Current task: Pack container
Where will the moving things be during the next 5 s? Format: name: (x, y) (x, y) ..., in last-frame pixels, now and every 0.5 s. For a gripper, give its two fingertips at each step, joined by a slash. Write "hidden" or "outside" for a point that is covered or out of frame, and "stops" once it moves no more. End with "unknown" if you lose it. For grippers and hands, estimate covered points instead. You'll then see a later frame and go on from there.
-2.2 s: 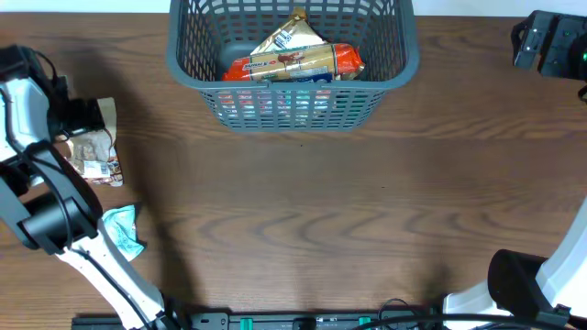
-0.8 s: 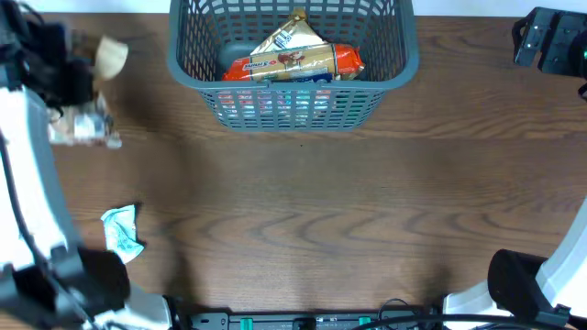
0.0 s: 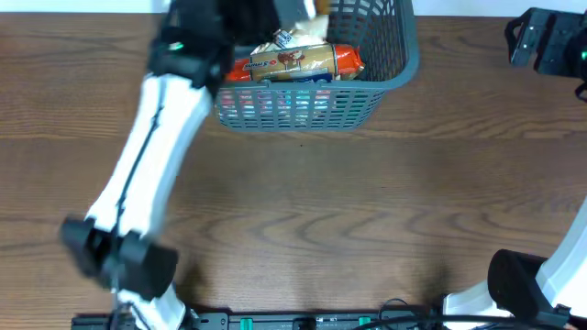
beige and brown food pouch: (280, 18) (293, 49) (292, 49) stops
small light blue packet: hidden (122, 237) (122, 237) (122, 237) (122, 237) (122, 237) (127, 233) (134, 229) (134, 209) (164, 74) hidden
robot's left gripper: outside (275, 10)/(286, 57) outside/(189, 17) (44, 173)/(108, 150) (90, 216)/(138, 192) (85, 228)/(126, 199) (112, 240)/(151, 216) (122, 246)/(155, 225) (138, 218)/(140, 217) (135, 61)/(139, 62) outside
robot's right gripper: (518, 30)/outside (515, 36)/(585, 45) (512, 36)/(582, 45) (513, 33)/(583, 41) (513, 34)/(583, 42) (511, 35)/(580, 44) stops

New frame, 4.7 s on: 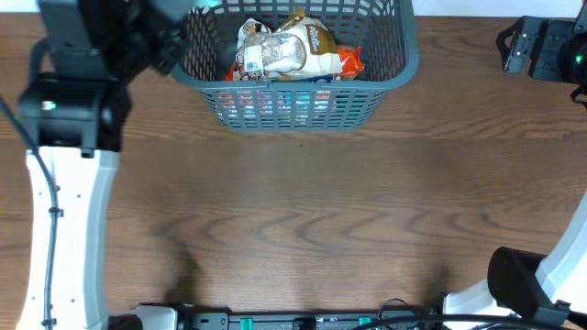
small light blue packet: (191, 5) hidden (226, 56) (228, 51) stops
robot's left gripper: outside outside outside/(250, 34) (111, 8)/(174, 36) (63, 116)/(129, 114) (102, 157)/(161, 163) (136, 171)/(192, 186) (139, 176)/(195, 193) stops
robot's right gripper: (509, 39)/(578, 47) (509, 40)/(578, 49) (507, 44)/(576, 53) (514, 25)/(585, 33) (488, 25)/(547, 31) (472, 75)/(528, 84) (441, 170)/(498, 173) (436, 218)/(494, 216) (433, 230)/(490, 228) (434, 217)/(494, 213) (407, 181)/(462, 170)

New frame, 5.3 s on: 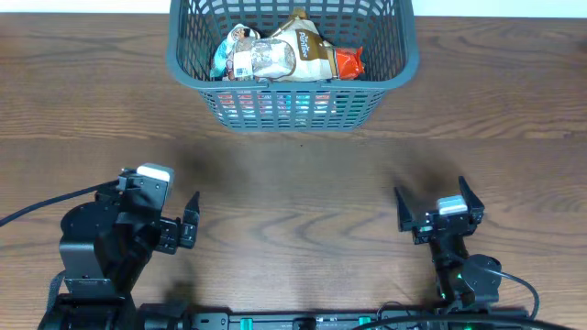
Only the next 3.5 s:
robot's left gripper: (139, 176)/(195, 193) (139, 176)/(195, 193) (139, 176)/(195, 193) (147, 198)/(203, 216) (142, 173)/(198, 181) (129, 188)/(181, 183) (137, 187)/(188, 184) (137, 187)/(188, 184)

